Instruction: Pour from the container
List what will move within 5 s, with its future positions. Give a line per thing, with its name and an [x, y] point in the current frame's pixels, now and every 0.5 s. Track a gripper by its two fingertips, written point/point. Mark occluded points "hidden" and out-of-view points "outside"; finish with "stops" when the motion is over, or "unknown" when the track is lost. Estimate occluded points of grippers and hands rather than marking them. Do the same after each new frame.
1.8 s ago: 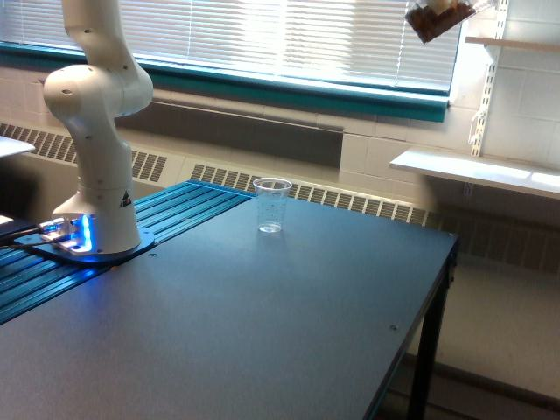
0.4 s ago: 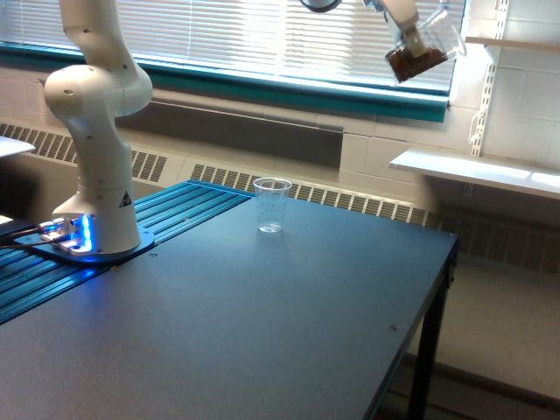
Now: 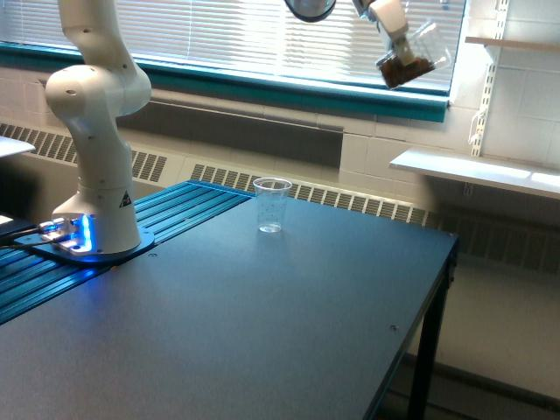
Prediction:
clear plastic cup: [414, 56] [384, 66] [360, 72] [353, 74] [346, 74] [332, 73] [319, 72] [313, 72] [318, 73] [323, 75] [323, 77]
brown almonds: [403, 71] [374, 80] [351, 84] [344, 86] [337, 87] [324, 86] [311, 85] [305, 84] [311, 85] [316, 86] [317, 86]
gripper: [407, 68]/[407, 68] [379, 79]/[379, 79] [354, 80]/[355, 80] [348, 83]/[349, 83] [351, 85]/[352, 85] [337, 83]/[338, 83] [311, 80]/[312, 80] [308, 81]/[309, 81] [317, 82]/[319, 82] stops

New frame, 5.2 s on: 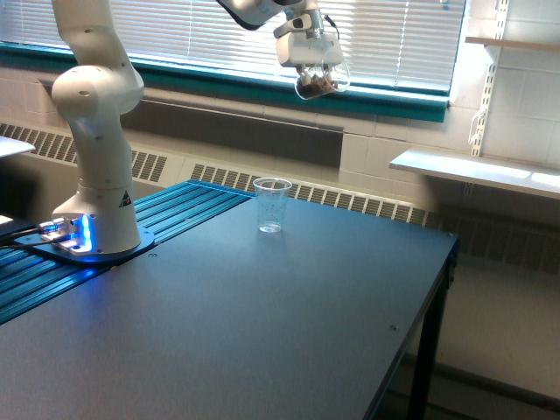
clear plastic cup: [322, 77] [312, 79] [308, 80] [311, 81] [313, 80] [316, 79] [320, 78] [323, 81] [324, 86] [326, 89] [329, 90]
brown almonds: [316, 87] [306, 88] [303, 88] [307, 89] [311, 88] [314, 87] [319, 86] [324, 89] [325, 94] [328, 98] [331, 99]
gripper: [318, 85]/[321, 85] [308, 86]/[310, 85] [304, 86]/[307, 86] [307, 89]/[309, 88] [310, 87]/[312, 86] [312, 87]/[314, 86] [316, 85]/[318, 84] [320, 89]/[322, 88] [319, 94]/[321, 93] [322, 96]/[325, 95] [327, 99]/[329, 97]

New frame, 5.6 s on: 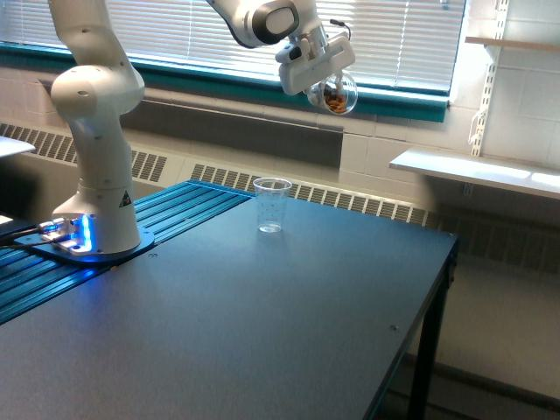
clear plastic cup: [333, 92] [330, 91] [328, 91] [319, 93] [314, 94] [308, 96] [302, 101] [302, 103] [304, 103] stops
brown almonds: [334, 102] [331, 101] [327, 101] [318, 102] [311, 102] [302, 104] [295, 109] [296, 111] [299, 111] [302, 111] [305, 110]
gripper: [329, 98]/[331, 96] [328, 96]/[330, 95] [323, 96]/[326, 95] [314, 99]/[317, 98] [310, 99]/[312, 98] [303, 101]/[306, 101] [296, 107]/[298, 107] [296, 107]/[299, 107] [299, 108]/[301, 108] stops

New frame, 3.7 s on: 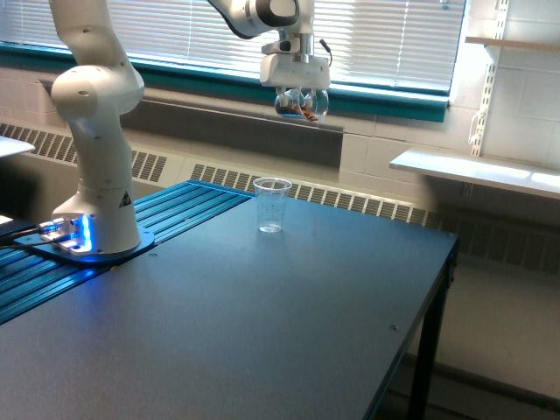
clear plastic cup: [303, 103] [305, 103] [306, 103] [308, 104] [307, 105] [306, 104] [306, 104] [306, 103] [302, 103] [292, 102] [284, 104]
brown almonds: [297, 111] [300, 111] [303, 111] [305, 111] [303, 112] [303, 111] [303, 111] [302, 110] [298, 109] [288, 108] [281, 109]
gripper: [297, 108]/[300, 108] [299, 108]/[302, 108] [302, 107]/[304, 107] [303, 108]/[305, 108] [301, 111]/[304, 111] [303, 109]/[306, 109] [303, 109]/[306, 109] [303, 108]/[306, 108] [299, 107]/[302, 107] [287, 105]/[290, 104] [282, 107]/[285, 106]

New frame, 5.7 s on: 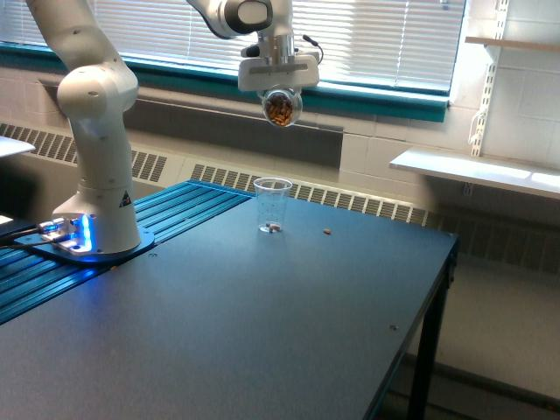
clear plastic cup: [283, 106] [283, 106] [285, 103] [287, 101] [288, 98] [290, 97] [290, 96] [287, 98] [285, 100] [284, 95] [284, 91]
brown almonds: [279, 110] [281, 112] [282, 110] [284, 107] [286, 105] [288, 103] [288, 102] [286, 104] [284, 106] [283, 103] [283, 99]
gripper: [281, 109]/[284, 108] [282, 107]/[285, 107] [284, 105]/[287, 105] [285, 103]/[288, 103] [287, 99]/[291, 99] [290, 97]/[293, 97] [290, 96]/[293, 95] [289, 97]/[292, 96] [286, 101]/[289, 100] [285, 96]/[288, 95] [285, 92]/[288, 91]

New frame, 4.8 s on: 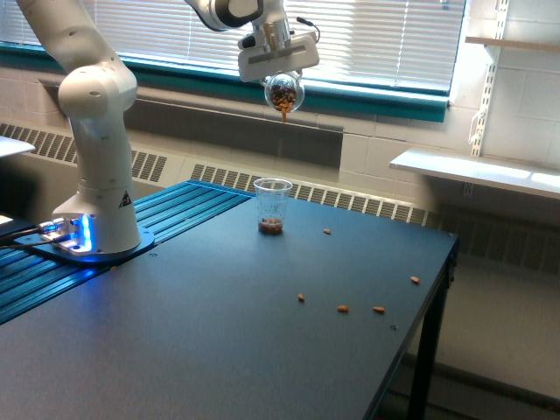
clear plastic cup: [284, 91] [284, 90] [284, 86] [283, 84] [283, 84] [285, 83] [287, 82] [288, 81] [290, 79] [292, 75] [294, 71]
brown almonds: [283, 100] [282, 99] [283, 95] [283, 93] [283, 94] [285, 92] [277, 173] [272, 222] stops
gripper: [285, 92]/[288, 92] [284, 92]/[287, 91] [285, 88]/[288, 87] [285, 84]/[288, 83] [285, 84]/[288, 83] [287, 82]/[290, 81] [289, 81]/[292, 80] [290, 80]/[293, 79] [291, 79]/[294, 78] [293, 74]/[296, 73] [296, 70]/[299, 68]

